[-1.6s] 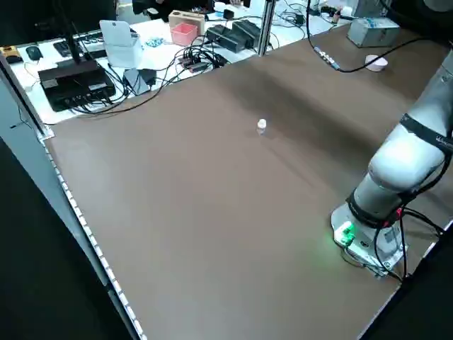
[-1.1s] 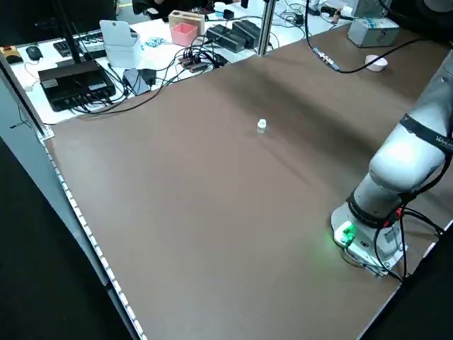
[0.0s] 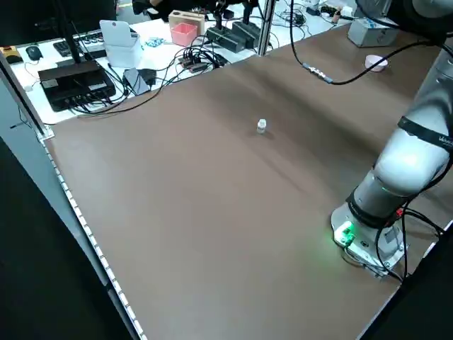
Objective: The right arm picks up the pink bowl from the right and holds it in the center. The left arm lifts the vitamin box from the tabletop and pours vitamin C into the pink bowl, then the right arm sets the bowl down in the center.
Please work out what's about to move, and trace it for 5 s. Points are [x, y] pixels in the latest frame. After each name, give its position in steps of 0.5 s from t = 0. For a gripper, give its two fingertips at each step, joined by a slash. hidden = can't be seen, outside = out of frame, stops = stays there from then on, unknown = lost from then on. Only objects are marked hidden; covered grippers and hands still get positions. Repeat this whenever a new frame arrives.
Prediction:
left gripper: [219, 28]/[246, 23] [208, 56]/[231, 44] [198, 84]/[217, 65] [213, 101]/[222, 83] [233, 116]/[230, 100] [252, 131]/[238, 116] [257, 132]/[243, 118] [260, 132]/[247, 118] [263, 132]/[251, 119] [266, 132]/[255, 119] [267, 129]/[257, 120]
right gripper: outside outside outside outside outside [379, 51]/[389, 54] [378, 55]/[387, 58] [378, 60]/[386, 63] [379, 61]/[385, 64] [381, 61]/[384, 64] [377, 55]/[379, 57]

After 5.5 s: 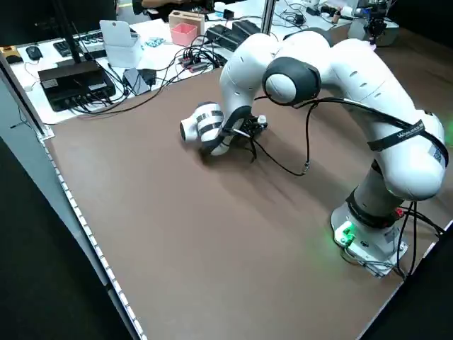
pink bowl: [365, 48] hidden hidden hidden hidden hidden [328, 60] [328, 59] stops
left gripper: [267, 125]/[258, 120] [276, 98]/[268, 93] [286, 70]/[278, 66] [296, 46]/[288, 42] [310, 36]/[303, 32] [325, 25]/[318, 22] [336, 18]/[330, 14] [338, 18]/[332, 15] [340, 18]/[334, 15] [342, 19]/[336, 16] [342, 22]/[337, 18]
right gripper: [371, 45]/[374, 48] outside outside outside outside outside [341, 56]/[343, 58] [341, 54]/[344, 56] stops

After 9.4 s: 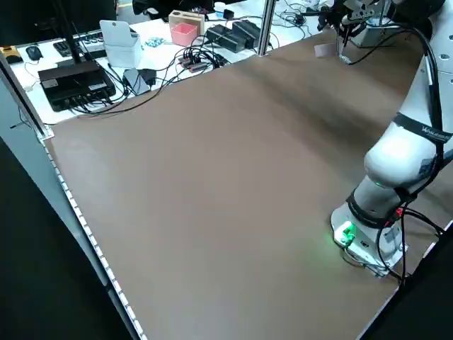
small white vitamin bottle: hidden hidden hidden hidden hidden hidden hidden hidden [263, 83] [257, 102] [251, 121]
pink bowl: [328, 50] [328, 49] [328, 49] [328, 51] [325, 62] [322, 72] hidden hidden hidden hidden hidden
left gripper: [343, 22]/[338, 17] [342, 21]/[337, 16] [341, 19]/[336, 15] [339, 18]/[333, 14] [333, 15]/[326, 11] [326, 11]/[319, 8] [309, 32]/[301, 28] [288, 59]/[280, 54] [268, 86]/[258, 81] [262, 105]/[253, 100] [256, 124]/[247, 119]
right gripper: [341, 45]/[344, 47] [341, 44]/[344, 46] [341, 44]/[344, 46] [341, 46]/[343, 48] [337, 57]/[340, 59] [334, 67]/[337, 70] [332, 73]/[334, 76] [329, 78]/[332, 80] [327, 82]/[330, 85] stops

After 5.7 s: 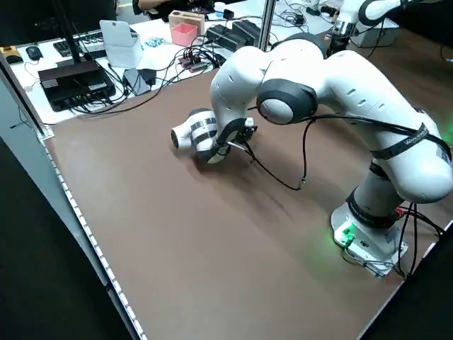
left gripper: [257, 128]/[244, 121] [250, 116]/[237, 104] [243, 103]/[229, 87] [248, 82]/[232, 67] [260, 60]/[243, 50] [272, 44]/[255, 37] [277, 30]/[254, 26] [277, 17]/[246, 17] outside outside outside

